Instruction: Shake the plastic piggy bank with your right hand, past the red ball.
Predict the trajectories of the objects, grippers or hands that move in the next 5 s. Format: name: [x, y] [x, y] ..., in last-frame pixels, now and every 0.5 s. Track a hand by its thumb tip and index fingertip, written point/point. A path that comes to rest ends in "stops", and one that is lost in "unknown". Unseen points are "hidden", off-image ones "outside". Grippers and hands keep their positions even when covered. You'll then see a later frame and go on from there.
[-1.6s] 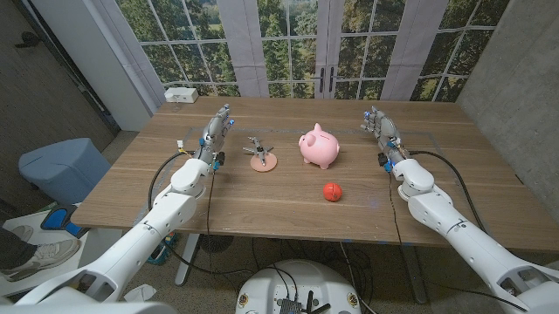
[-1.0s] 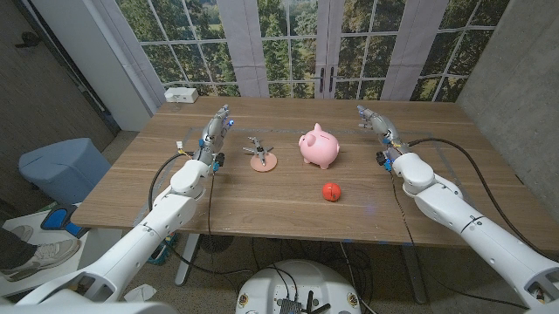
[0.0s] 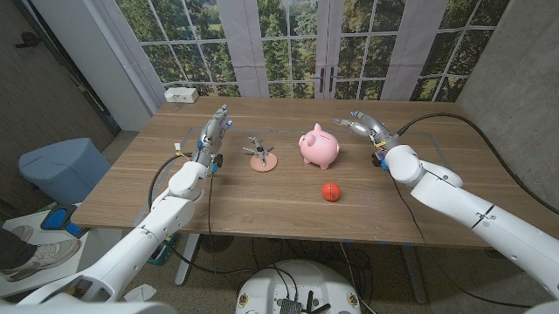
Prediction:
right robot hand: [335, 121]/[352, 113] [325, 128]/[345, 115] [318, 135]/[339, 118] [314, 142]/[334, 122] [311, 149]/[330, 126] [309, 153]/[327, 129] [308, 155]/[326, 130] [308, 159]/[326, 131] [308, 161]/[326, 131] [310, 157]/[329, 130] [313, 148]/[333, 124]

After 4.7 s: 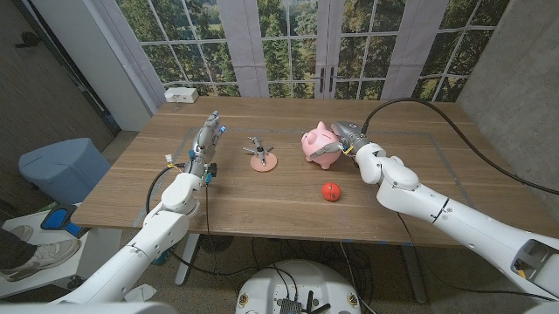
pink plastic piggy bank: [321, 147] [326, 136] [332, 128] [341, 119] [355, 107] [368, 99] [377, 95] [363, 102] [351, 109] [350, 109] [358, 102]
right robot hand: [311, 155]/[329, 130] [314, 145]/[335, 121] [318, 137]/[341, 115] [327, 126]/[351, 108] [341, 111]/[368, 98] [353, 103]/[382, 93] [361, 99]/[392, 92] [349, 106]/[377, 94] [339, 114]/[365, 99] [338, 113]/[364, 98] [345, 105]/[373, 93]

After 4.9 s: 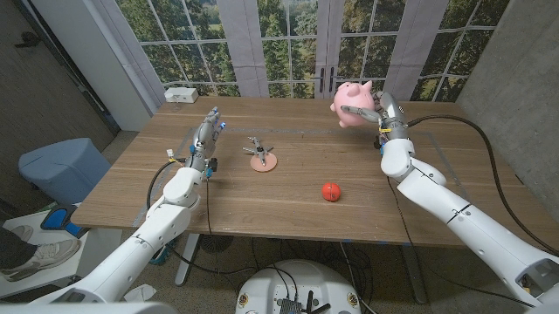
pink plastic piggy bank: [354, 104] [373, 92] [370, 95] [366, 98] [355, 106] [350, 112] [354, 109] [366, 98] [375, 91] [370, 95] [356, 106]
right robot hand: [341, 107]/[369, 94] [358, 96]/[389, 88] [356, 98]/[385, 90] [354, 100]/[382, 92] [344, 106]/[370, 96] [340, 113]/[365, 101] [342, 110]/[369, 99] [353, 100]/[382, 92] [360, 94]/[391, 88] [356, 97]/[385, 91] [345, 106]/[371, 97]

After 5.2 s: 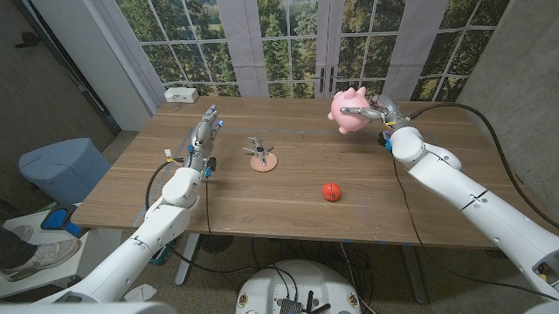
pink plastic piggy bank: [350, 110] [348, 115] [355, 108] [369, 95] [378, 91] [367, 99] [357, 107] [350, 112] [355, 106] [369, 94] [373, 91]
right robot hand: [341, 110]/[365, 99] [338, 114]/[362, 104] [344, 109]/[370, 98] [356, 96]/[385, 89] [363, 93]/[393, 89] [354, 101]/[383, 94] [345, 108]/[372, 98] [340, 113]/[365, 101] [343, 107]/[370, 96] [355, 96]/[385, 89] [359, 93]/[389, 87]

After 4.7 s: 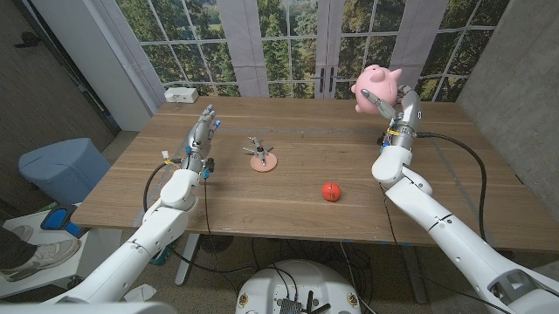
pink plastic piggy bank: [376, 89] [371, 93] [364, 99] [353, 108] [352, 109] [365, 98] [369, 94] [366, 96] [363, 98] [350, 108] [343, 113]
right robot hand: [362, 91]/[392, 86] [357, 94]/[387, 88] [351, 99]/[379, 91] [342, 108]/[369, 98] [341, 109]/[367, 98] [353, 99]/[381, 91] [356, 95]/[386, 89] [353, 97]/[382, 90] [350, 99]/[378, 91] [338, 110]/[365, 96] [332, 116]/[357, 100]

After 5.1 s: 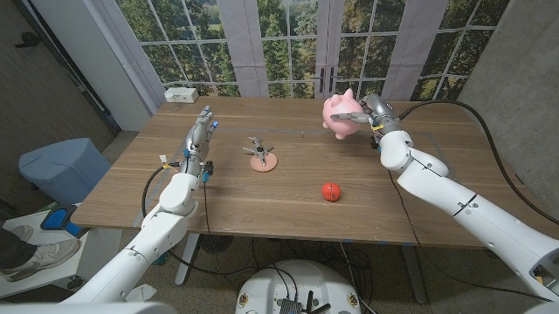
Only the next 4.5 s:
pink plastic piggy bank: [342, 114] [339, 120] [337, 124] [336, 128] [335, 130] [334, 131] [334, 129] [335, 128] [338, 129] [340, 130]
right robot hand: [331, 117]/[355, 101] [327, 124]/[351, 105] [324, 130]/[346, 109] [323, 134]/[344, 112] [322, 137]/[343, 114] [322, 138]/[342, 116] [325, 137]/[343, 114] [327, 134]/[344, 113] [329, 127]/[347, 111] [330, 121]/[350, 109]

